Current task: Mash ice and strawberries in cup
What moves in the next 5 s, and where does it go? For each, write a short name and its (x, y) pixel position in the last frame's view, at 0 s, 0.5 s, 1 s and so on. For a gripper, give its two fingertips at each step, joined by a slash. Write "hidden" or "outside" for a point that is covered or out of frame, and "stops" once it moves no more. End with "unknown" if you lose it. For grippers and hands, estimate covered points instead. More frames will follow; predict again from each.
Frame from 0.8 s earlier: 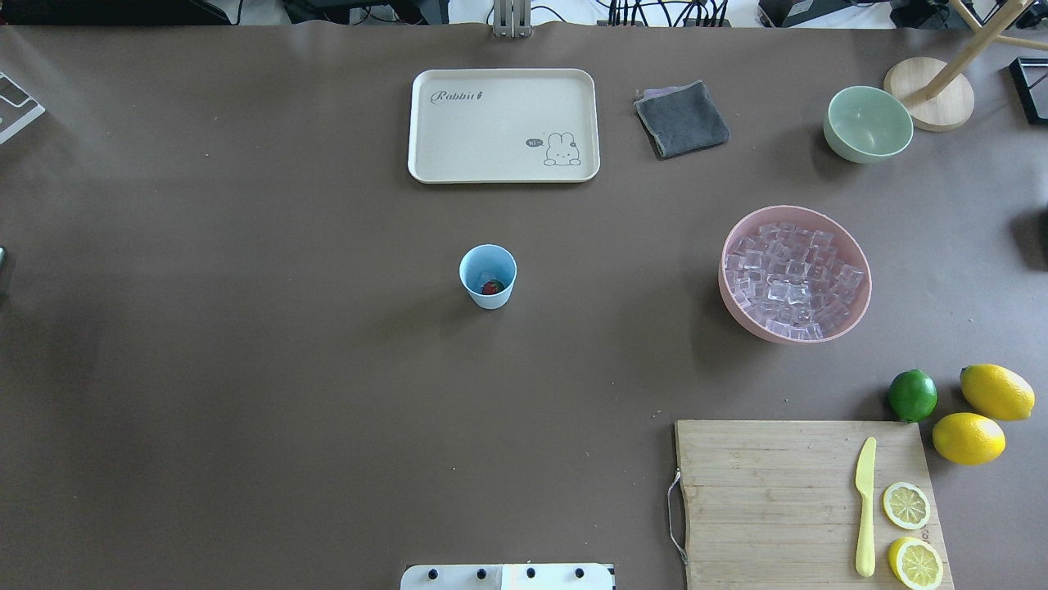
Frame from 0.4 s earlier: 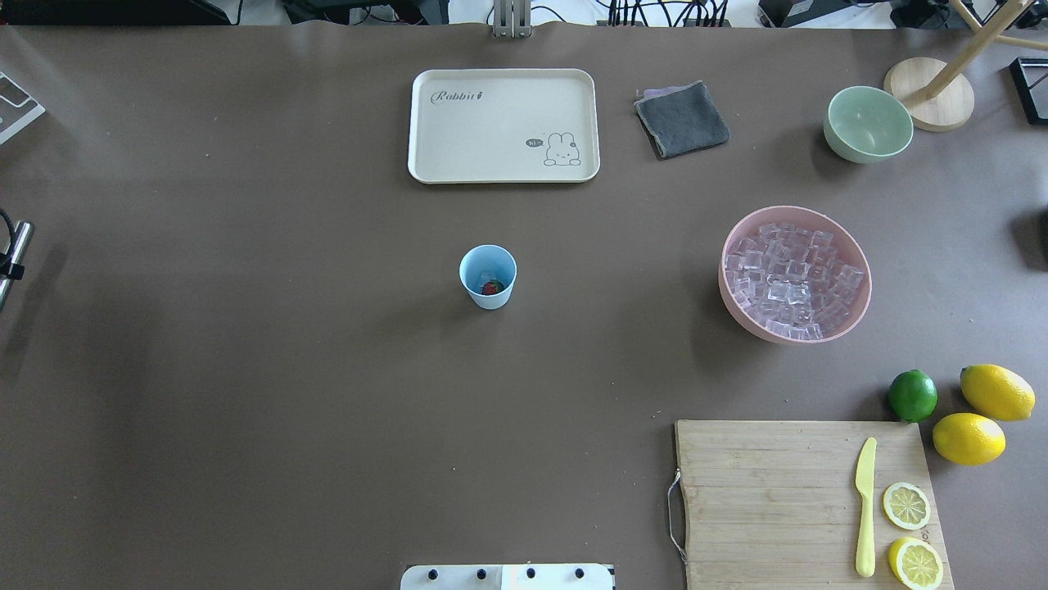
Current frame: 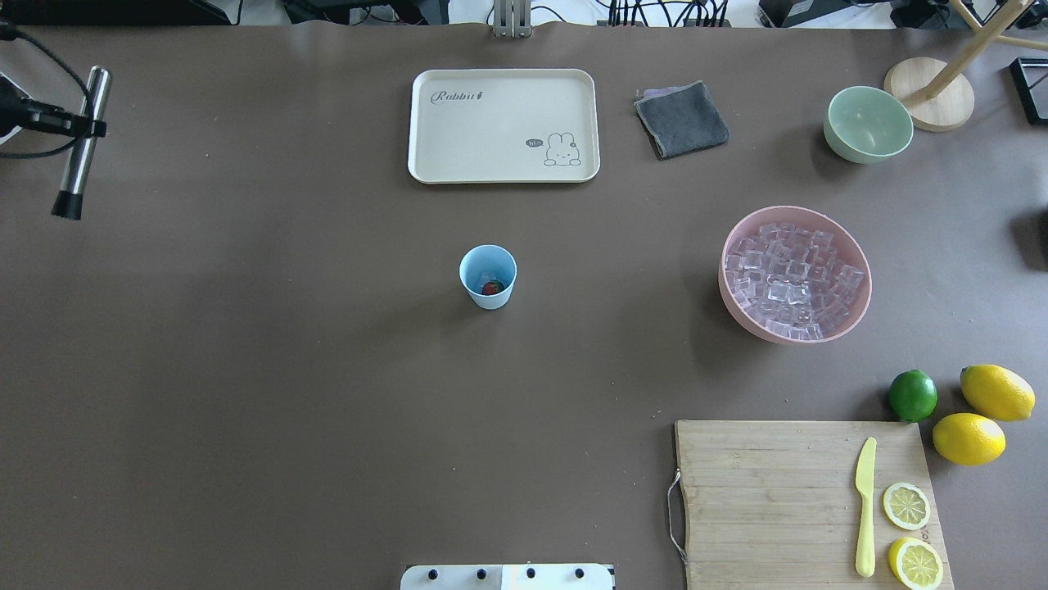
steel muddler with black tip: (84, 143) (287, 63) (439, 95) (479, 188) (476, 199) (481, 174) (473, 213) (466, 158) (319, 168) (155, 185) (17, 205)
robot's left gripper: (89, 126)/(106, 131) (291, 23)/(312, 26) (431, 78)/(453, 79) (470, 171)/(491, 172) (466, 189)/(486, 189) (470, 151)/(493, 152) (465, 195)/(485, 195) (457, 141)/(479, 141) (282, 81)/(300, 77) (98, 137)/(115, 132) (1, 197)/(19, 194)

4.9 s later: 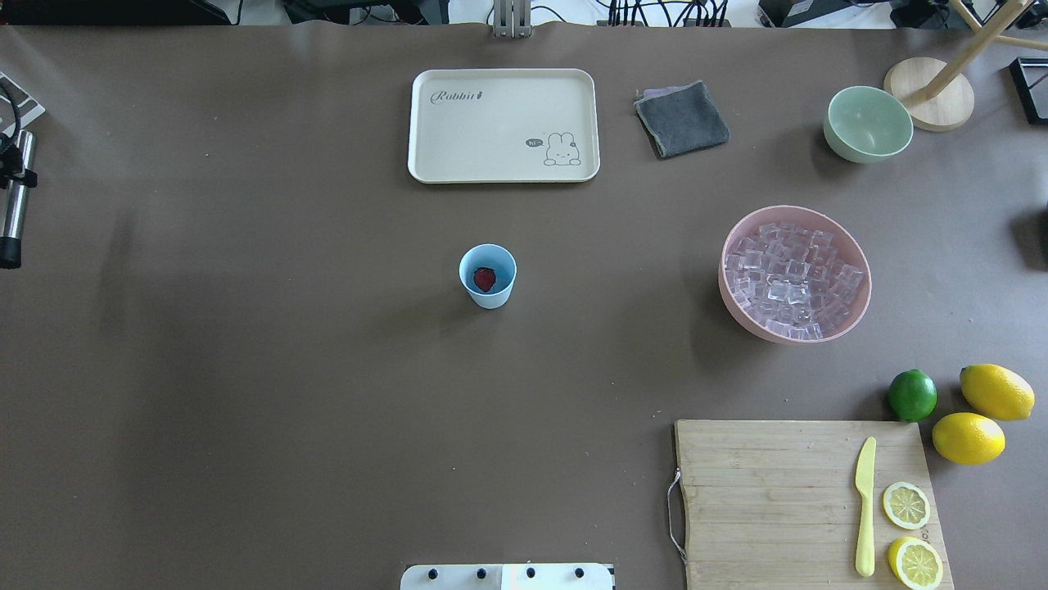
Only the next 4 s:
steel muddler with black tip: (18, 200) (14, 234) (11, 268) (8, 293) stops
robot's left gripper: (12, 189)/(29, 185) outside outside/(4, 266) outside outside outside outside outside outside

